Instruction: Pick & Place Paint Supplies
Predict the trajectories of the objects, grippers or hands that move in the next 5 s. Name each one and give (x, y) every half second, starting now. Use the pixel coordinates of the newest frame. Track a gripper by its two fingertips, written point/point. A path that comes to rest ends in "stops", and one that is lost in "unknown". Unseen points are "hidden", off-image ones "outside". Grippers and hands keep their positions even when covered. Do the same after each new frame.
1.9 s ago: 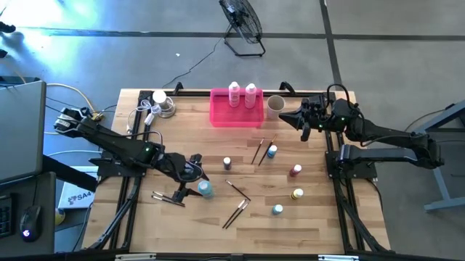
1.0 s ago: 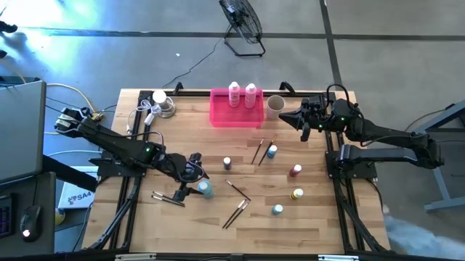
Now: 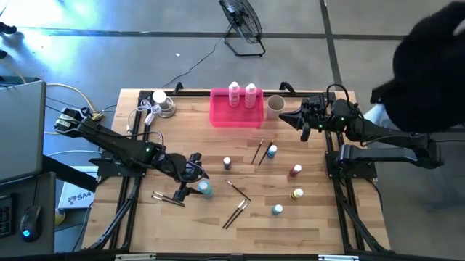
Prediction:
robot's left gripper: (209, 180)/(203, 195) (209, 179)/(203, 194) (211, 181)/(205, 196) (211, 182)/(206, 196) (210, 184)/(206, 195) (210, 186)/(207, 194) (210, 184)/(208, 192) (210, 175)/(210, 183) (210, 170)/(212, 176) (210, 167)/(213, 173) (210, 171)/(212, 177)

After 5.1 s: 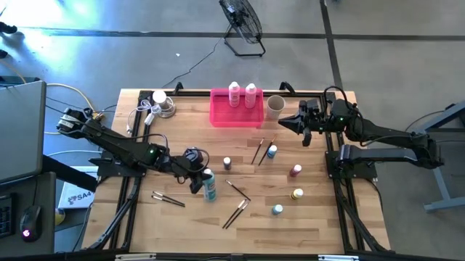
large teal paint bottle: (209, 185) (209, 184) (210, 182) (210, 176) (210, 169) (212, 157) (216, 126) (216, 101) (217, 92) stops
robot's left gripper: (210, 171)/(212, 177) (212, 171)/(213, 177) (212, 170)/(213, 176) (214, 168)/(215, 174) (212, 161)/(213, 167) (213, 144)/(215, 150) (216, 110)/(219, 115) (215, 84)/(219, 89) (216, 79)/(219, 82) stops

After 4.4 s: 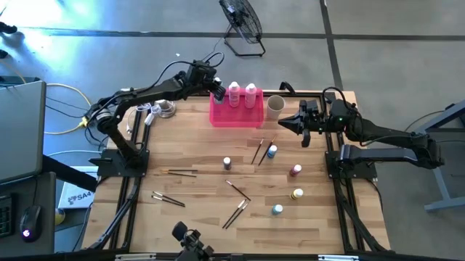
robot's left gripper: (217, 78)/(221, 81) (218, 81)/(222, 84) (220, 82)/(224, 84) (220, 82)/(225, 85) (220, 82)/(225, 86) (221, 85)/(226, 89) (220, 83)/(229, 90) (219, 84)/(227, 91) (215, 82)/(223, 89) (220, 88)/(226, 99) (216, 110)/(220, 125)

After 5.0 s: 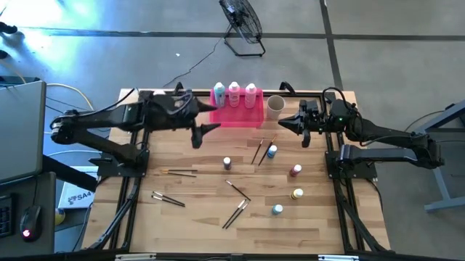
robot's left gripper: (216, 110)/(220, 125) (207, 120)/(211, 137) (199, 105)/(203, 121) (165, 103)/(170, 117) (159, 107)/(162, 119) (159, 107)/(162, 119) (161, 111)/(163, 124) (161, 110)/(163, 123) stops
robot's right gripper: (278, 122)/(278, 122) (278, 122)/(278, 121) (279, 115)/(279, 115) (280, 109)/(280, 109) (279, 113)/(279, 113) (278, 119)/(278, 119) (278, 119)/(278, 119) (278, 120)/(278, 120) (275, 122)/(275, 122) (271, 123)/(271, 123) (272, 137)/(272, 137)

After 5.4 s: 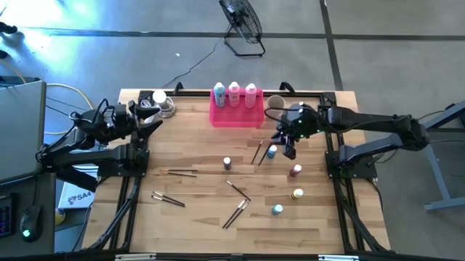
small blue paint bottle: (272, 152) (272, 152) (272, 152) (272, 152) (272, 152) (272, 152) (274, 153) (275, 154) (265, 139) (254, 116) (246, 112)
robot's right gripper: (271, 143)/(271, 139) (270, 148)/(273, 138) (271, 151)/(273, 143) (271, 152)/(273, 143) (271, 153)/(273, 144) (271, 152)/(273, 146) (271, 152)/(273, 147) (275, 152)/(277, 147) (266, 138)/(268, 133) (258, 115)/(260, 110) (248, 113)/(250, 109)

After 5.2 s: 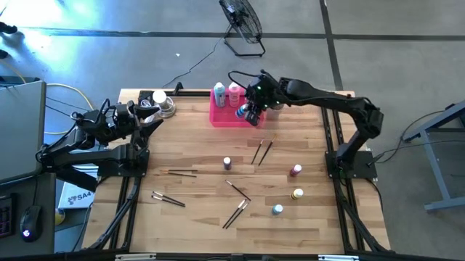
small blue paint bottle: (243, 110) (249, 108) (251, 110) stops
robot's right gripper: (245, 108)/(247, 104) (250, 107)/(252, 103) (249, 109)/(252, 105) (251, 110)/(254, 107) (252, 111)/(255, 108) (252, 111)/(256, 106) (254, 109)/(258, 103) (254, 113)/(256, 109) (246, 111)/(247, 106) (239, 108)/(240, 103) (270, 98)/(272, 95)

